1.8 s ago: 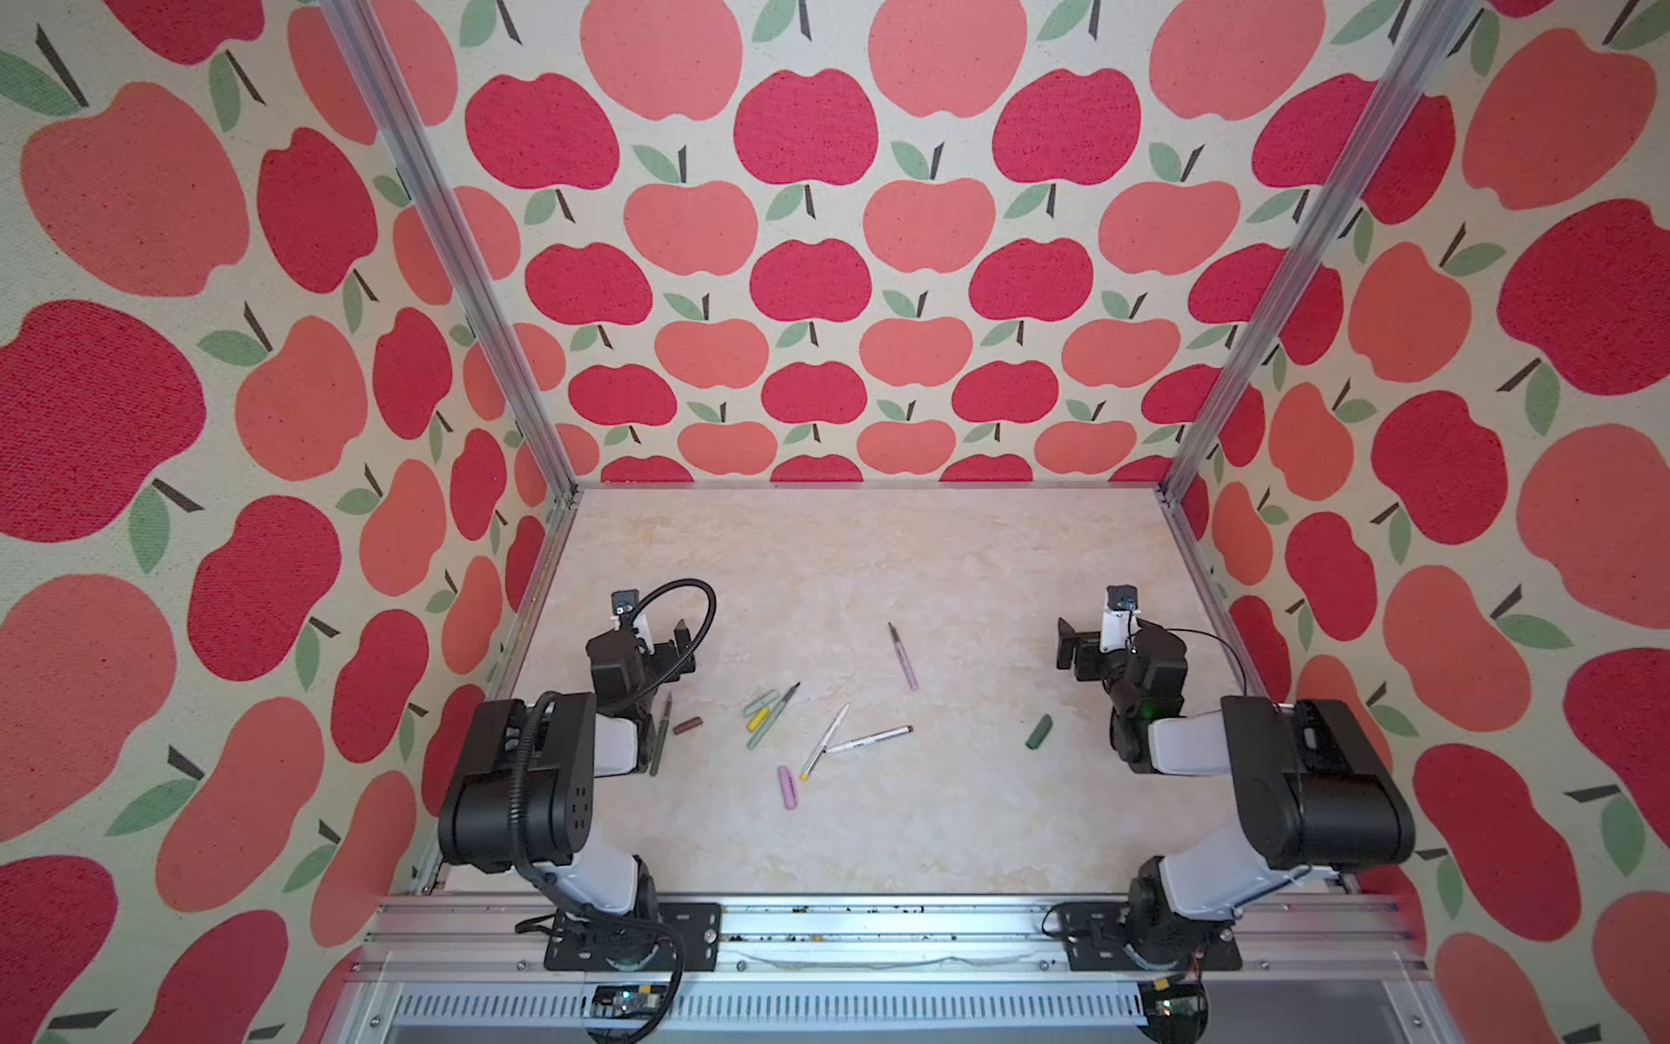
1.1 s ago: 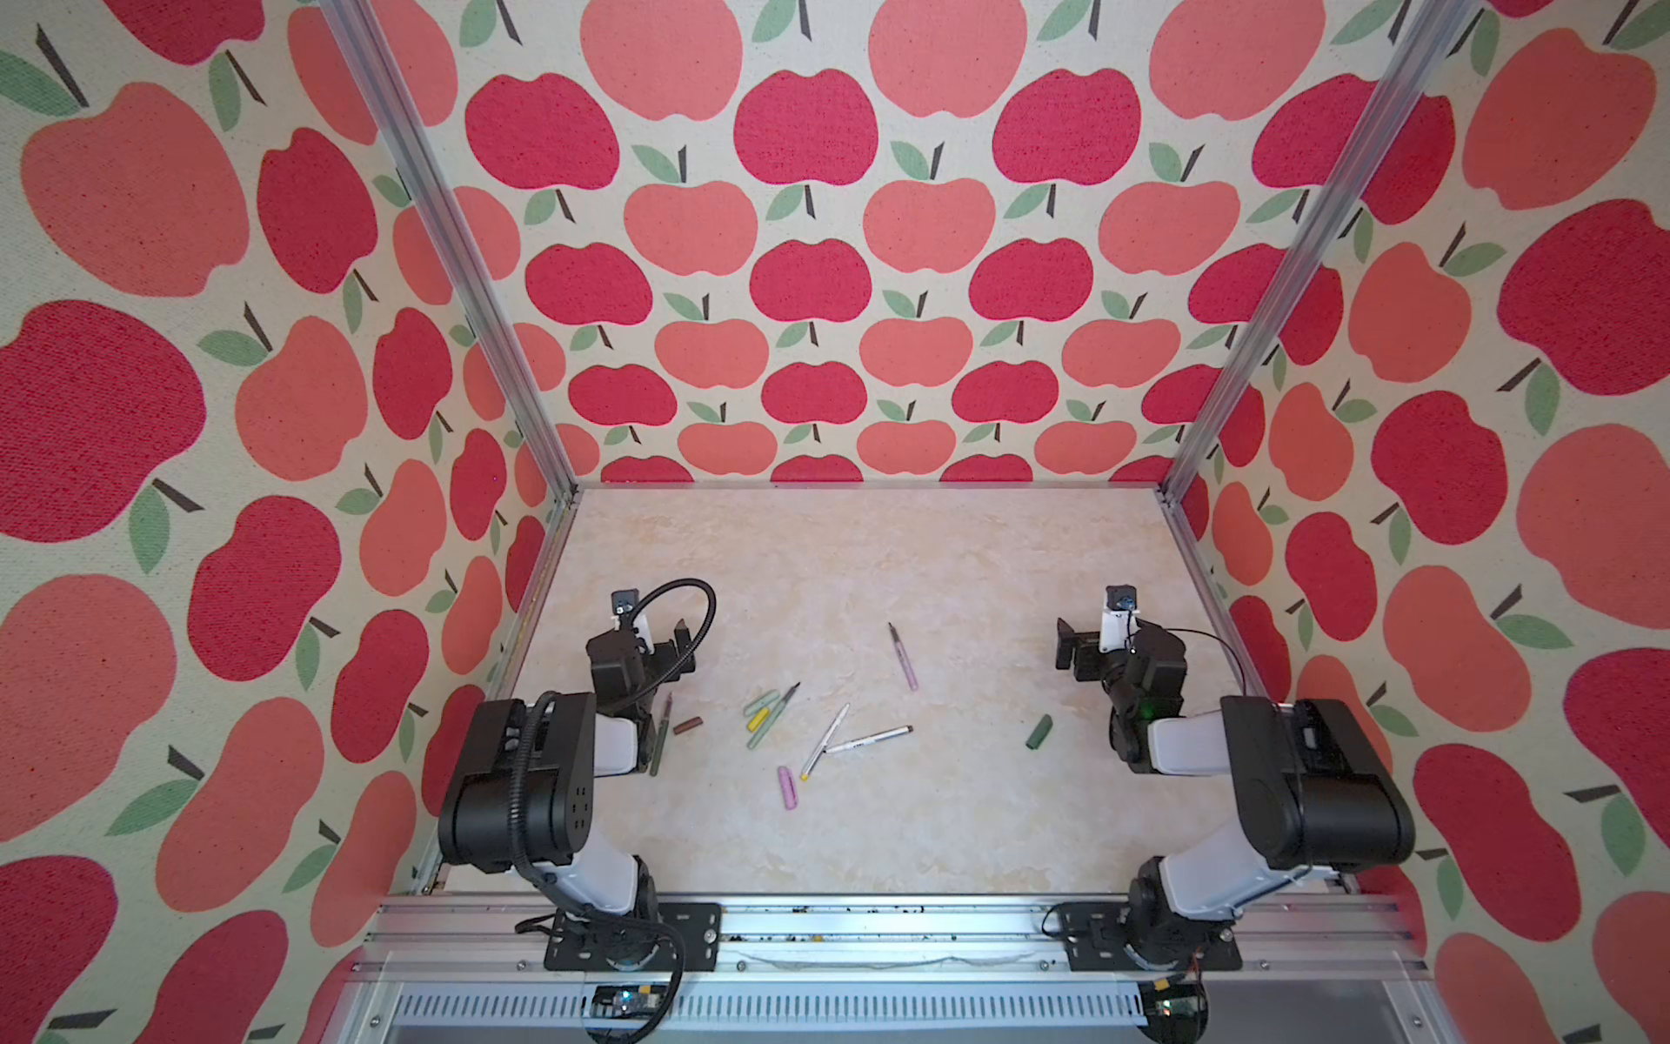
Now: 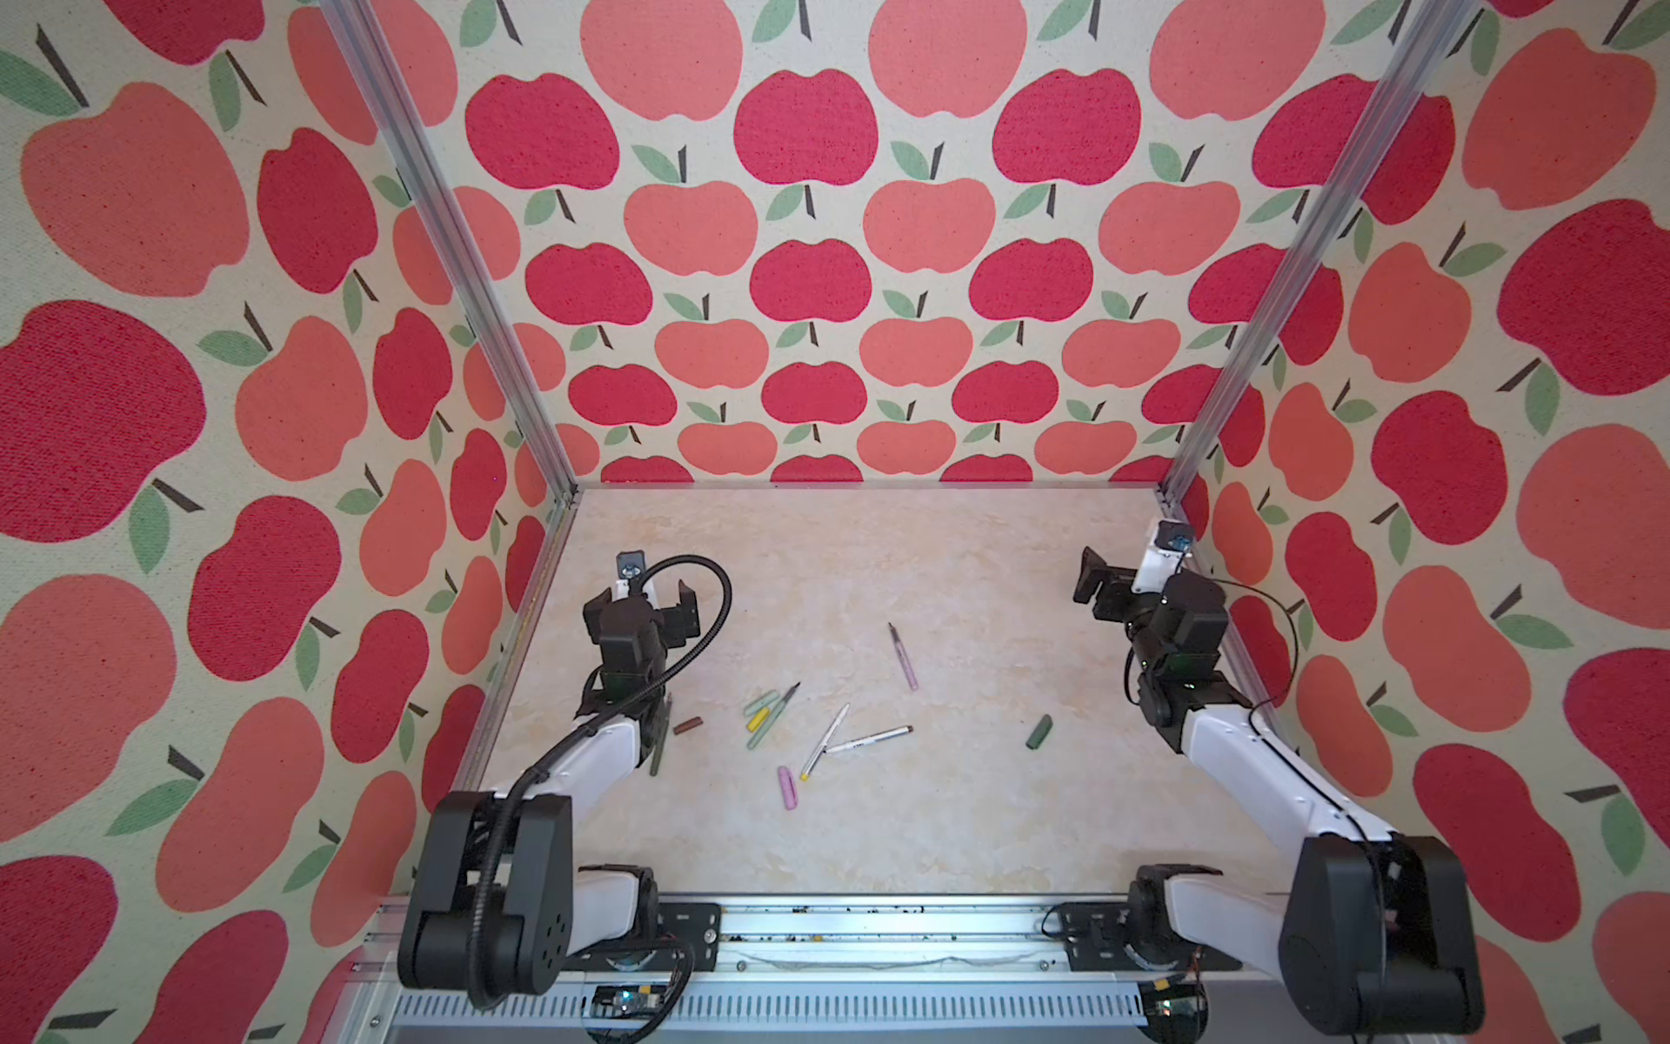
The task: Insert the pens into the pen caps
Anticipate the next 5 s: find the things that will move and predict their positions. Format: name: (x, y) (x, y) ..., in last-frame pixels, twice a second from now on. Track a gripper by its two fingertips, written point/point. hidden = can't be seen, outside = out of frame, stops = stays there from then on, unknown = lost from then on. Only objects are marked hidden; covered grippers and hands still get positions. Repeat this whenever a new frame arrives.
dark green pen: (660, 733) (660, 733) (660, 733) (660, 733) (660, 733) (660, 733) hidden hidden (782, 632) (871, 634) (890, 639)
left gripper: (644, 590)/(686, 587) (590, 569)/(629, 566) (634, 683)/(675, 676) (650, 732)/(689, 725) (646, 738)/(681, 733) (642, 744)/(673, 741) (656, 708)/(679, 707) (670, 673)/(685, 672) (781, 648)/(789, 652) (868, 645)/(870, 654) (887, 650)/(887, 660)
right gripper: (1085, 551)/(1075, 592) (1052, 559)/(1057, 598) (979, 598)/(993, 629) (952, 613)/(970, 642) (955, 612)/(973, 642) (958, 611)/(976, 642) (970, 615)/(985, 644) (981, 620)/(995, 647) (1018, 685)/(1038, 699) (1031, 729)/(1056, 735) (1031, 731)/(1049, 733)

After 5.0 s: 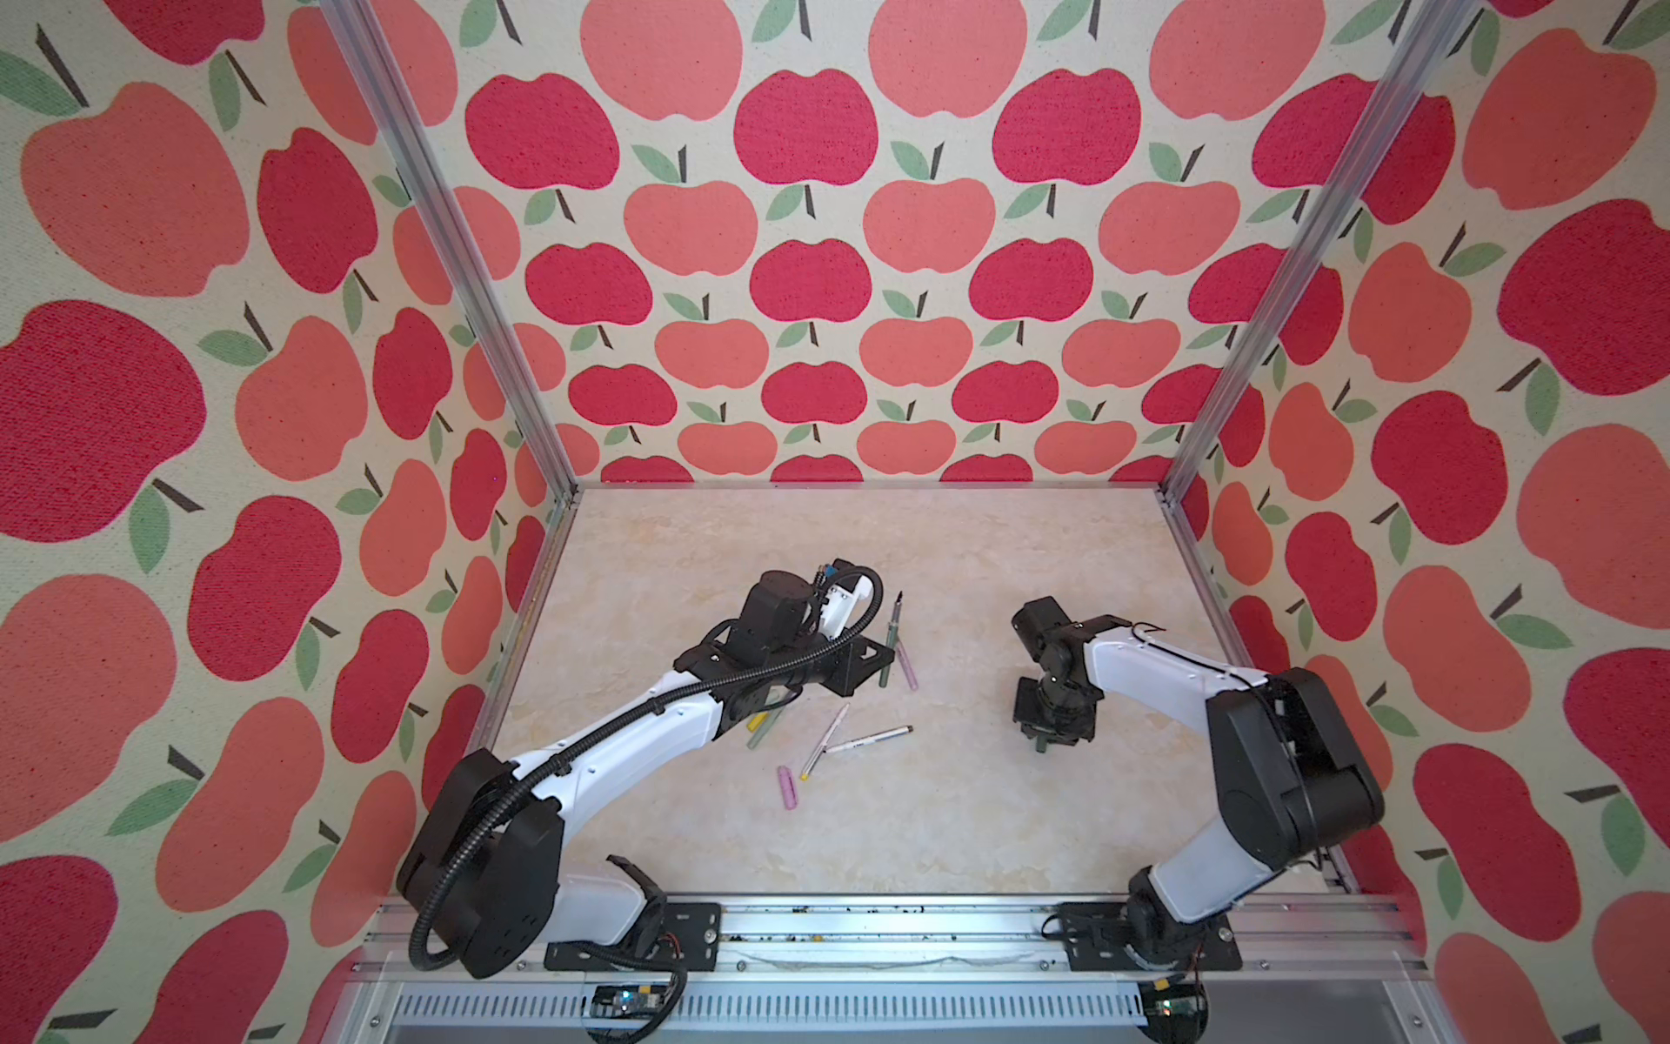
dark green pen: (890, 639) (895, 642) (913, 666) (935, 662) stops
dark green pen cap: (1041, 736) (1039, 736) (1033, 632) (991, 606) (965, 590) stops
left gripper: (887, 650)/(887, 660) (892, 652)/(892, 663) (913, 676)/(913, 686) (935, 674)/(933, 685) stops
right gripper: (1031, 731)/(1049, 733) (1031, 728)/(1046, 731) (1028, 624)/(1033, 634) (986, 598)/(989, 608) (960, 582)/(962, 593) stops

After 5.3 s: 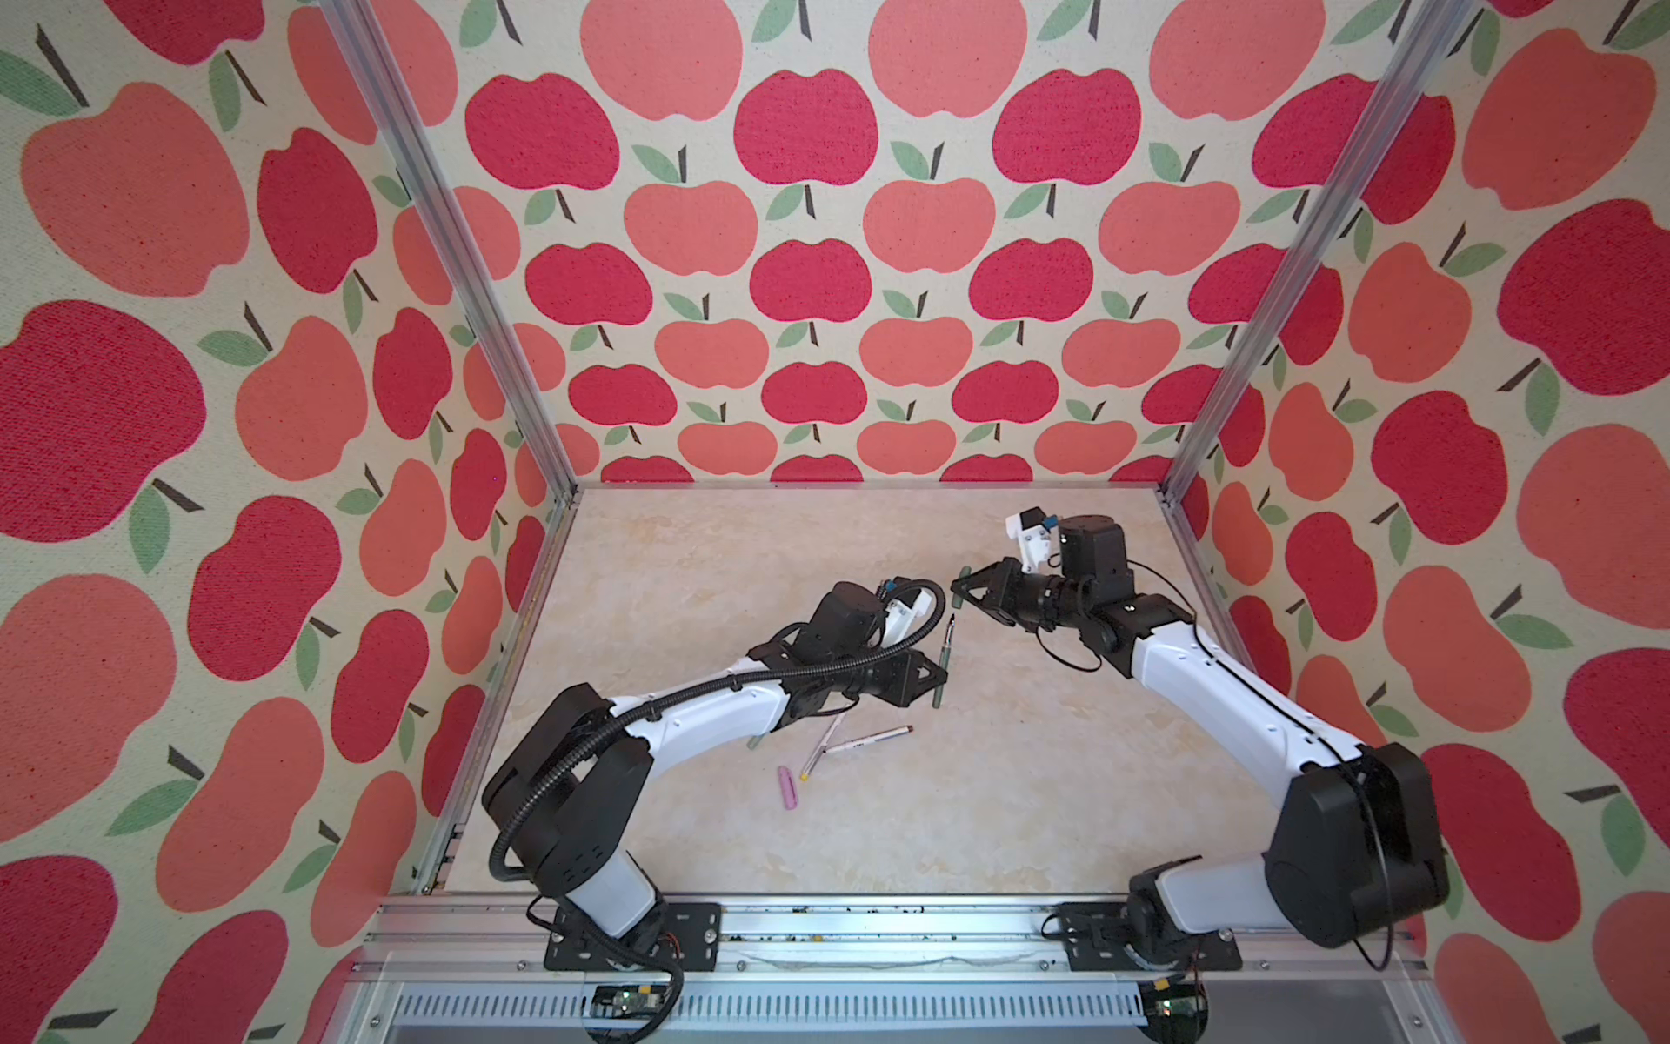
dark green pen: (945, 660) (945, 659) (945, 658) (943, 661) (940, 667) (939, 671) (939, 672) (939, 668) (937, 678) (937, 719) (938, 685)
dark green pen cap: (960, 587) (957, 592) (954, 596) (950, 601) (945, 607) (947, 612) (949, 619) (947, 629) (944, 639) (940, 675) (945, 641)
left gripper: (945, 673)/(942, 684) (945, 672)/(942, 683) (945, 671)/(942, 682) (944, 673)/(941, 684) (942, 678)/(940, 688) (941, 681)/(938, 692) (940, 683)/(937, 693) (942, 678)/(939, 689) (928, 653)/(929, 663) (882, 562)/(896, 572) (885, 590)/(900, 599)
right gripper: (952, 579)/(955, 590) (950, 585)/(953, 595) (948, 590)/(951, 601) (946, 597)/(948, 607) (943, 604)/(945, 615) (943, 608)/(946, 619) (944, 614)/(946, 624) (939, 626)/(942, 637) (938, 637)/(941, 647) (935, 672)/(938, 683) (939, 639)/(941, 649)

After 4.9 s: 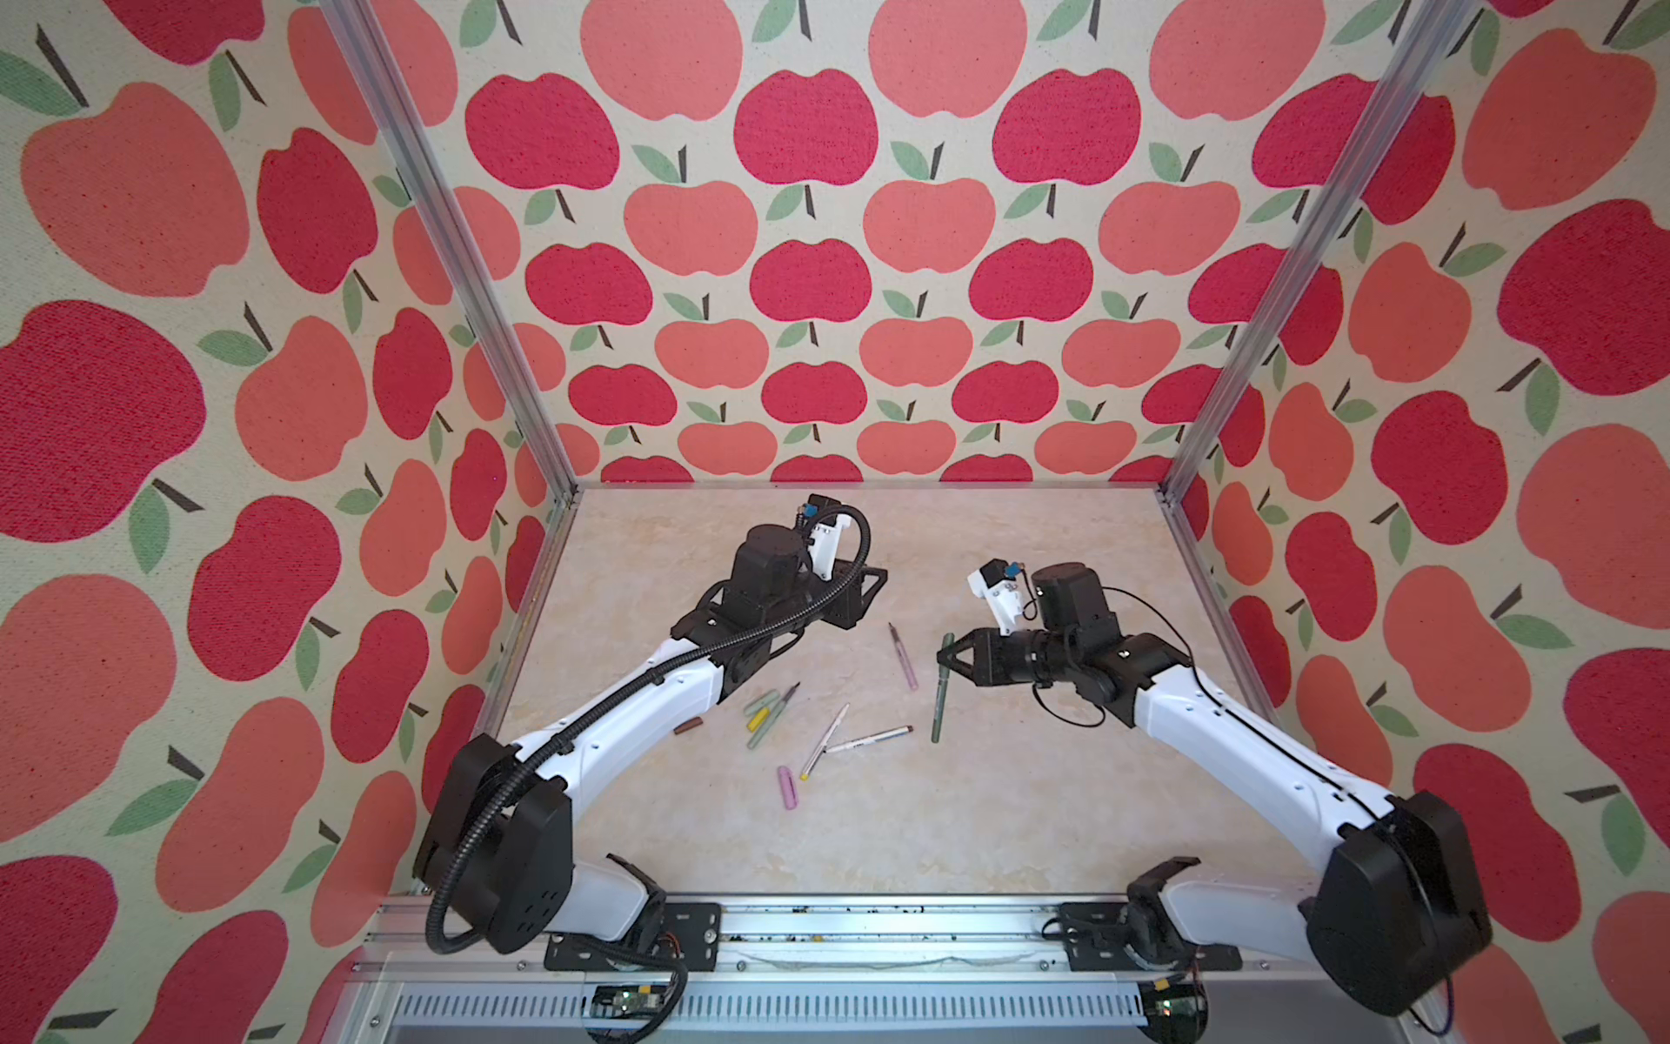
dark green pen: (939, 697) (934, 652) (930, 648) (927, 641) (925, 633) (924, 629) (924, 629) (930, 620) (931, 626) (963, 643) (965, 654)
dark green pen cap: (945, 652) (945, 611) (940, 607) (938, 600) (937, 593) (937, 591) (937, 592) (941, 585) (940, 592) hidden hidden
left gripper: (872, 566)/(890, 574) (924, 655)/(929, 668) (934, 655)/(937, 668) (935, 650)/(937, 663) (933, 643)/(933, 656) (932, 639)/(932, 652) (932, 639)/(932, 652) (934, 630)/(934, 641) (934, 634)/(934, 644) (956, 663)/(968, 667) (955, 673)/(968, 675)
right gripper: (939, 650)/(942, 660) (937, 608)/(939, 619) (935, 604)/(937, 614) (932, 599)/(935, 609) (930, 593)/(933, 603) (930, 590)/(932, 600) (931, 590)/(934, 600) (948, 571)/(953, 585) (982, 545)/(994, 563) (1052, 570)/(1065, 595) (1059, 581)/(1072, 610)

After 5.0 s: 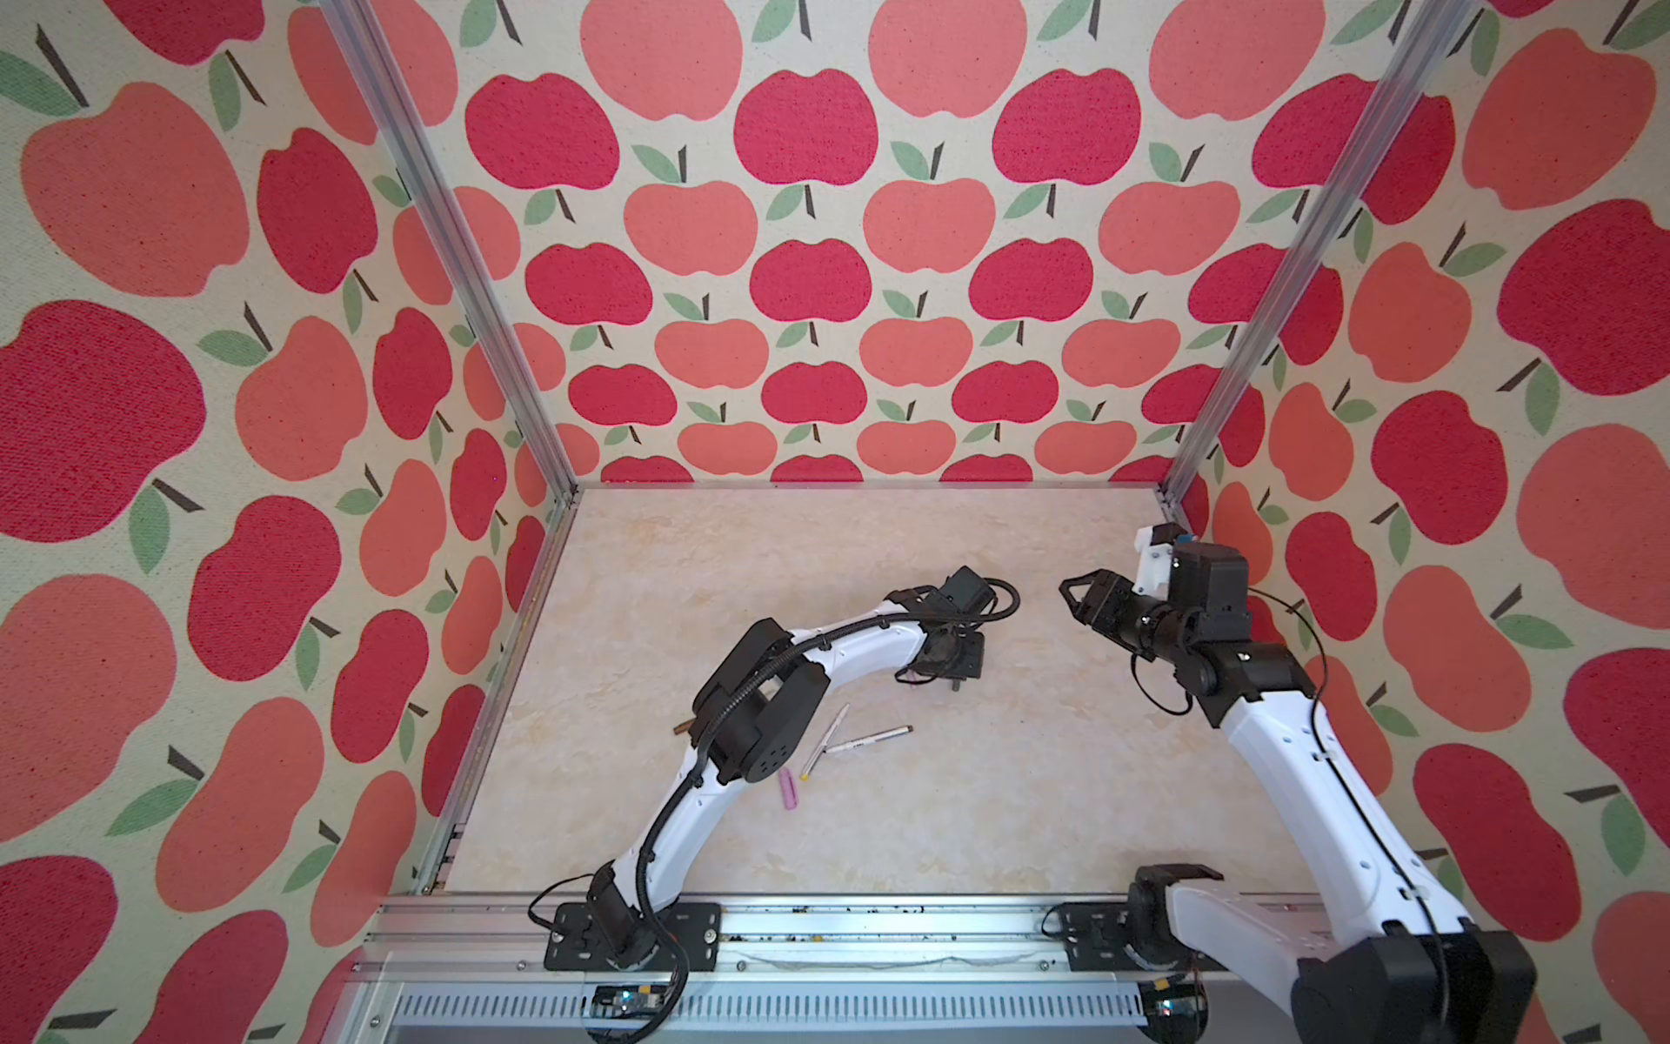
pink pen: (903, 655) (903, 655) (903, 655) (903, 655) (903, 655) (903, 655) (903, 655) (907, 653) (877, 612) (847, 596) (839, 598)
left gripper: (955, 673)/(968, 676) (951, 672)/(970, 674) (945, 663)/(968, 666) (861, 637)/(879, 639) (780, 692)/(798, 697) (755, 679)/(773, 694) (756, 679)/(775, 694) (757, 679)/(775, 694) (804, 658)/(794, 691) (852, 641)/(829, 677) (867, 630)/(852, 652)
right gripper: (1059, 582)/(1072, 611) (1059, 582)/(1072, 611) (1057, 585)/(1070, 611) (1007, 616)/(1026, 642) (908, 634)/(926, 650) (885, 644)/(914, 650) (889, 653)/(915, 652) (896, 655)/(914, 650) (870, 608)/(877, 613) (842, 589)/(844, 598) (833, 592)/(836, 601)

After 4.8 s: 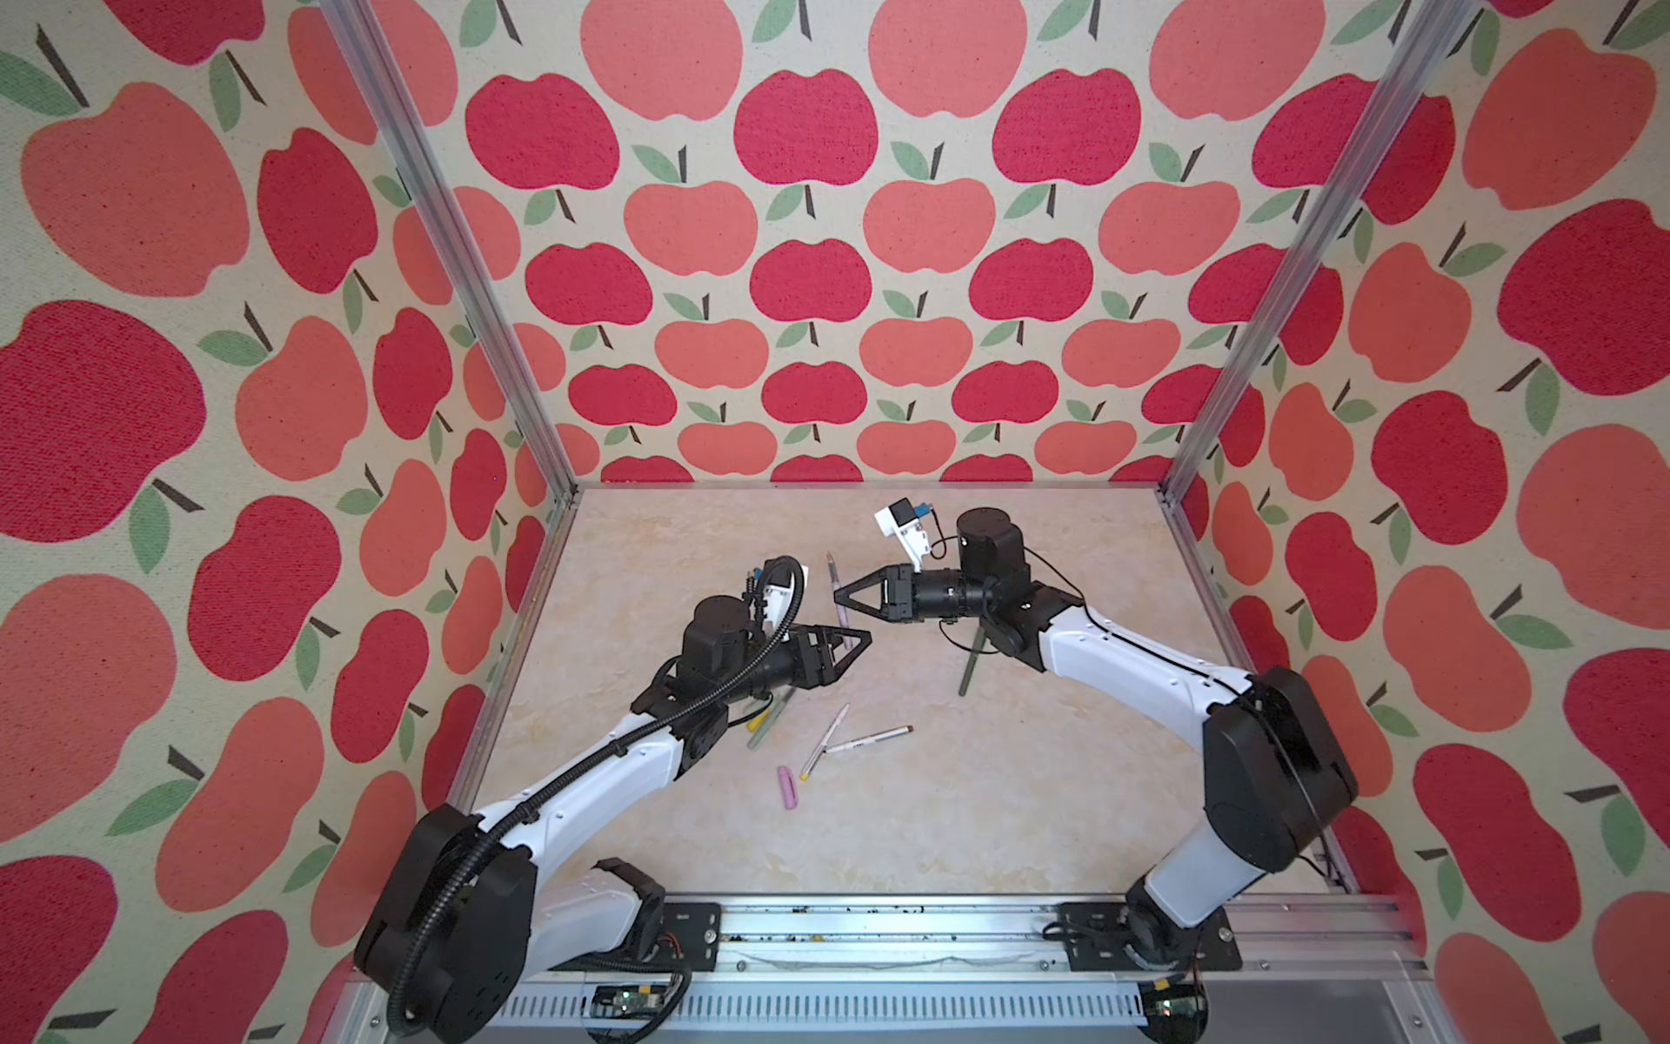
pink pen: (838, 598) (840, 598) (814, 596) (725, 633) (656, 673) (646, 686) (661, 671) (674, 657) (721, 647) (820, 660) (877, 662)
pink pen cap: (785, 786) (785, 786) (785, 786) (785, 786) (785, 786) hidden hidden hidden (848, 679) (895, 636) (915, 601)
left gripper: (872, 634)/(851, 660) (861, 624)/(853, 639) (829, 620)/(825, 634) (738, 658)/(745, 663) (667, 696)/(682, 695) (657, 707)/(673, 704) (669, 694)/(685, 691) (681, 681)/(697, 678) (725, 669)/(738, 668) (820, 681)/(827, 688) (876, 683)/(880, 695)
right gripper: (832, 592)/(835, 600) (835, 592)/(838, 603) (833, 600)/(838, 610) (815, 662)/(831, 679) (787, 755)/(812, 770) (775, 787)/(797, 795) (775, 782)/(792, 790) (791, 739)/(805, 747) (831, 683)/(844, 691) (890, 626)/(898, 635) (910, 590)/(915, 601)

